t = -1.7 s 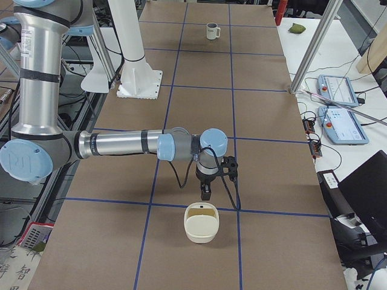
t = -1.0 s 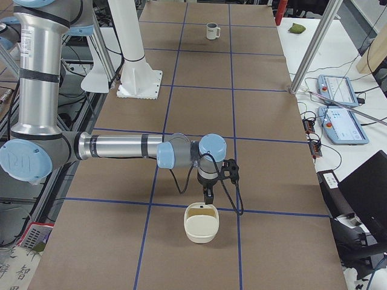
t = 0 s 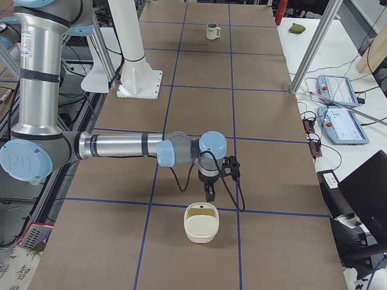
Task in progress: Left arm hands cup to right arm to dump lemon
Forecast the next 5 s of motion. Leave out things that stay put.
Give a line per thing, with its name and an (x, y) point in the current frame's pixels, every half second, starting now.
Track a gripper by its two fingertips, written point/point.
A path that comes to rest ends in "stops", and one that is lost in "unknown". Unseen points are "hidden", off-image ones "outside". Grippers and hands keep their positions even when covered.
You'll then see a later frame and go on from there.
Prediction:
white mug: (212, 31) (212, 31) (212, 31) (212, 31) (215, 31) (218, 31) (222, 32) (226, 37) (231, 43) (237, 48) (242, 54)
robot's left gripper: (216, 1)/(215, 6) (218, 10)/(216, 14) (215, 16)/(214, 21) (212, 23)/(211, 27) (212, 26)/(211, 29) (213, 28)/(213, 28) (220, 27)/(220, 27) (226, 31)/(227, 31) (227, 39)/(228, 39) (230, 44)/(230, 44) (237, 50)/(238, 50)
robot's right gripper: (206, 177)/(209, 197) (206, 176)/(209, 196) (206, 175)/(209, 195) (206, 175)/(209, 195) (206, 175)/(209, 195) (206, 174)/(210, 194) (209, 173)/(214, 193) (215, 167)/(222, 186) (226, 143)/(232, 160) (231, 114)/(234, 128) (225, 92)/(229, 104)

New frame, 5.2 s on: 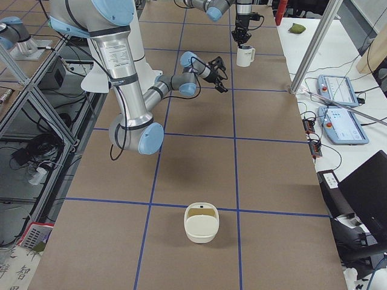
white mug: (245, 56) (241, 58) (238, 61) (234, 63) (230, 65) (227, 68) (225, 69) (223, 68) (221, 68) stops
robot's left gripper: (239, 51)/(240, 51) (238, 51)/(239, 52) (233, 55)/(234, 55) (229, 58)/(229, 58) (225, 60)/(225, 61) (223, 61)/(223, 62) (220, 63)/(220, 64) (219, 63)/(219, 63) (217, 62)/(217, 62) (215, 61)/(215, 62) (213, 62)/(213, 62)
robot's right gripper: (222, 81)/(227, 92) (217, 70)/(221, 80) (218, 65)/(222, 75) (218, 68)/(221, 77) (217, 69)/(220, 78) (215, 70)/(218, 78) (215, 70)/(218, 77) stops

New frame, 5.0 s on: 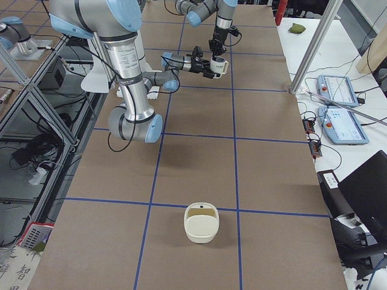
white mug: (218, 67) (218, 67) (218, 67) (219, 67) (220, 68) (224, 77) (223, 95) (217, 118) (210, 140) (210, 163) (209, 181)
yellow-green lemon: hidden hidden hidden hidden hidden hidden hidden hidden (207, 147) (208, 162) (209, 176)
robot's left gripper: (213, 62)/(213, 62) (212, 62)/(212, 63) (211, 62)/(212, 63) (214, 50)/(220, 54) (228, 31)/(238, 34) (234, 22)/(243, 26) (238, 19)/(245, 24) (238, 20)/(246, 25) stops
robot's right gripper: (217, 67)/(220, 76) (217, 68)/(220, 76) (217, 67)/(220, 74) (217, 66)/(219, 74) (218, 67)/(221, 75) (223, 76)/(226, 85) (227, 93)/(228, 105) (219, 114)/(220, 129) (212, 134)/(211, 150) (217, 159)/(213, 176) (213, 172)/(207, 188)

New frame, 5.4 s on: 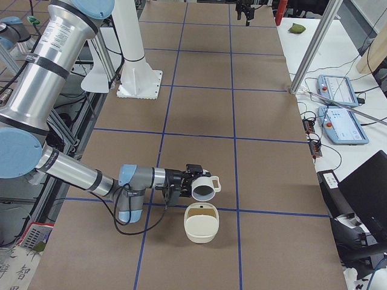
white mug: (204, 187) (204, 191) (204, 194) (205, 194) (206, 194) (206, 194) (204, 193) (213, 176) (229, 151) (238, 127) (244, 105)
robot's left gripper: (239, 22)/(247, 27) (239, 21)/(247, 27) (239, 21)/(247, 26) (240, 20)/(248, 26) (241, 19)/(249, 24) (242, 18)/(249, 24) (242, 17)/(250, 23) (242, 18)/(250, 24) (240, 21)/(248, 27) (241, 23)/(248, 30) (246, 26)/(254, 33)
robot's right gripper: (211, 176)/(205, 190) (212, 186)/(204, 194) (213, 189)/(206, 191) (217, 190)/(209, 188) (216, 192)/(208, 187) (210, 200)/(203, 192) (211, 198)/(204, 189) (216, 181)/(207, 177) (236, 149)/(226, 153) (251, 115)/(241, 127) (250, 97)/(245, 112)

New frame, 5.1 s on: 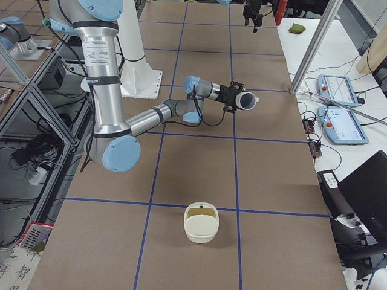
white mug: (246, 100) (237, 90) (230, 81) (229, 77) (228, 74) (227, 71) stops
robot's left gripper: (246, 27)/(254, 33) (246, 30)/(254, 36) (241, 37)/(250, 43) (235, 43)/(244, 50) (233, 47)/(241, 54) (229, 53)/(236, 60) (224, 58)/(229, 64) (222, 59)/(226, 64) (220, 61)/(224, 65) (220, 63)/(222, 65) (220, 62)/(221, 63)
robot's right gripper: (248, 94)/(243, 109) (234, 83)/(232, 96) (230, 81)/(229, 92) (229, 77)/(230, 87) (228, 75)/(229, 84) (227, 72)/(228, 81) stops

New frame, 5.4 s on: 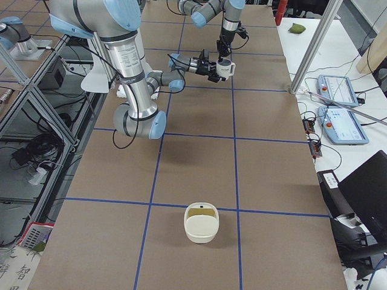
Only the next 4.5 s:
white mug: (225, 69) (232, 62) (239, 55) (243, 46) (243, 36) (236, 28) (230, 28) (223, 28) (218, 29) (218, 30)
robot's left gripper: (220, 62)/(220, 62) (220, 60)/(221, 61) (229, 51)/(230, 52) (242, 37)/(242, 37) (239, 28)/(240, 28) (234, 21)/(234, 21) (226, 19)/(226, 20) (219, 23)/(219, 23) stops
robot's right gripper: (225, 70)/(226, 80) (223, 69)/(224, 79) (222, 68)/(223, 78) (223, 68)/(225, 78) (229, 81)/(232, 89) (240, 97)/(246, 106) (245, 119)/(253, 131) (232, 143)/(240, 157) (228, 144)/(234, 160) (228, 143)/(234, 158)

